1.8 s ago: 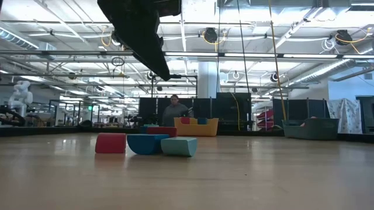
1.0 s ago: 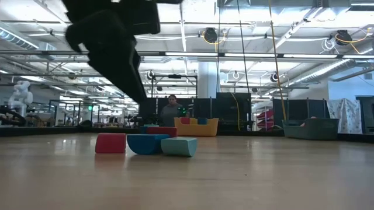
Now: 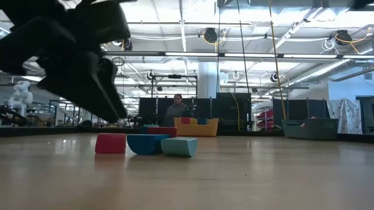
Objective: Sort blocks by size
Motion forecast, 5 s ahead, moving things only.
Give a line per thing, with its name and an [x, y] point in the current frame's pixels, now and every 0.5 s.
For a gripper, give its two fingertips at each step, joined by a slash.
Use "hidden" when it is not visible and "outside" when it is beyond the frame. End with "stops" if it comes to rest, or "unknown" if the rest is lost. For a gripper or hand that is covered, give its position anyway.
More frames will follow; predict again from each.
red half-cylinder block: [110, 143] [104, 139] [103, 139] [102, 139] [117, 127] [147, 100] [157, 83] [166, 67] [171, 54] [169, 48] [190, 41]
mint green half-cylinder block: [179, 146] [179, 146] [179, 146] [179, 146] [181, 147] [186, 147] stops
robot's left gripper: [124, 118]/[115, 122] [109, 132]/[76, 141] [117, 132]/[83, 137] [108, 139]/[89, 141] [123, 130]/[112, 131] [155, 97]/[146, 97] [171, 68]/[162, 61] [170, 60]/[161, 50] [179, 57]/[172, 47] [177, 48]/[167, 35] [171, 66]/[152, 43]
robot's right gripper: outside/[356, 7] [300, 28]/[297, 33] [290, 28]/[287, 33] [256, 21]/[256, 29] [222, 60]/[225, 63] [194, 63]/[199, 63] [195, 64]/[190, 49] [184, 68]/[175, 41] [180, 67]/[170, 43] [173, 54]/[169, 41] [185, 46]/[181, 36]

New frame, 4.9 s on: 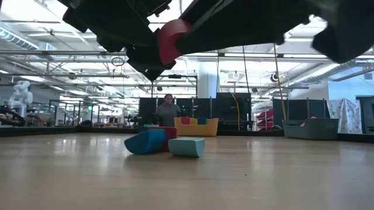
red half-cylinder block: [175, 41] [249, 42] [313, 41] [344, 40] hidden hidden hidden hidden hidden hidden hidden
blue half-cylinder block: [152, 137] [152, 137] [152, 137] [152, 137] [152, 137] [152, 137] [152, 137] [152, 137] [152, 137] [161, 138] [177, 139]
robot's left gripper: [171, 65]/[152, 43] [192, 81]/[189, 73] [191, 82]/[190, 74] [191, 83]/[190, 76] [181, 95]/[180, 93] [180, 95]/[179, 93] [173, 92]/[167, 89] [151, 105]/[137, 104] [159, 108]/[156, 109] [156, 131]/[157, 135] [160, 130]/[162, 135]
robot's right gripper: [178, 44]/[175, 34] [257, 54]/[251, 51] [319, 30]/[309, 31] outside/[373, 47] outside outside outside outside outside outside outside

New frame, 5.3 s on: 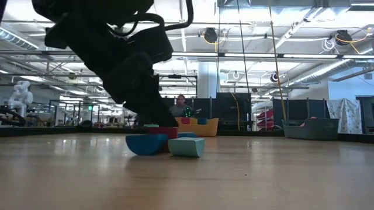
red half-cylinder block: [162, 139] [175, 139] [177, 140] stops
blue half-cylinder block: [182, 141] [184, 141] [186, 141] [186, 137] [196, 106] [214, 58] [221, 24] [224, 15] [226, 14] [238, 16] [276, 28]
robot's left gripper: [173, 127]/[176, 129] [178, 145]/[189, 151] [184, 148]/[191, 152] [184, 148]/[189, 150] [201, 117]/[203, 113] [226, 65]/[224, 50] [234, 29]/[229, 9] [239, 19]/outside [239, 20]/outside [241, 24]/outside [238, 40]/outside
robot's right gripper: outside outside outside outside [307, 7]/[295, 6] [256, 9]/[242, 7] [235, 20]/[226, 14] [224, 26]/[218, 21] [224, 25]/[219, 22] [234, 21]/[228, 19] [290, 41]/[281, 39]

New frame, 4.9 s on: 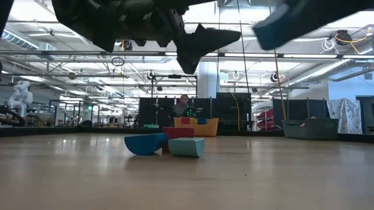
red half-cylinder block: [178, 140] [178, 140] [178, 140] [178, 140] [178, 140] [178, 140] [178, 140] [173, 140] [168, 139] [164, 141] [164, 141]
robot's left gripper: [240, 34]/outside [230, 70]/[229, 38] [230, 71]/[229, 40] [230, 70]/[229, 39] [230, 68]/[228, 35] [229, 67]/[225, 32] [226, 74]/[222, 41] [216, 96]/[214, 71] [179, 134]/[168, 115] [165, 117]/[153, 108] [152, 123]/[131, 123]
robot's right gripper: [272, 39]/[264, 37] outside outside outside outside outside outside outside outside outside outside

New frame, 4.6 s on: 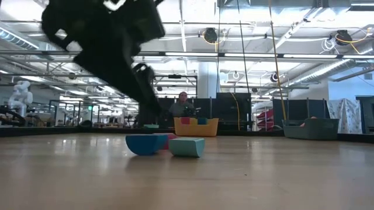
blue half-cylinder block: [146, 144] [147, 144] [147, 144] [148, 144] [150, 144] [154, 143] [156, 143] [156, 142] [169, 125] [192, 84] [208, 54]
robot's left gripper: [161, 113]/[148, 104] [151, 128]/[131, 130] [149, 141]/[134, 145] [151, 139]/[143, 141] [155, 136]/[146, 140] [158, 133]/[151, 138] [160, 146]/[153, 154] [160, 147]/[155, 152] [165, 140]/[158, 141] [195, 100]/[185, 93] [218, 62]/[210, 46]
robot's right gripper: outside outside outside outside/[356, 49] [307, 68]/[295, 69] [290, 49]/[284, 56] [286, 42]/[280, 50] [277, 33]/[273, 44] [238, 57]/[230, 50] [225, 64]/[212, 49] [215, 65]/[203, 45]

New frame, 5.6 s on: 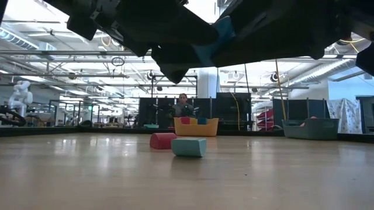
blue half-cylinder block: [214, 41] [207, 32] [275, 0] hidden hidden hidden hidden hidden hidden hidden hidden
robot's left gripper: [222, 56]/[214, 37] [224, 60]/[206, 19] [212, 85]/[195, 52] [205, 106]/[197, 92] [204, 108]/[197, 96] [203, 109]/[197, 97] [201, 111]/[199, 104] [199, 114]/[196, 108] [185, 128]/[178, 128] [184, 129]/[168, 132] [193, 118]/[179, 117]
robot's right gripper: [211, 61]/[204, 49] [205, 44]/[201, 37] outside/[260, 1] outside outside outside outside outside outside outside outside

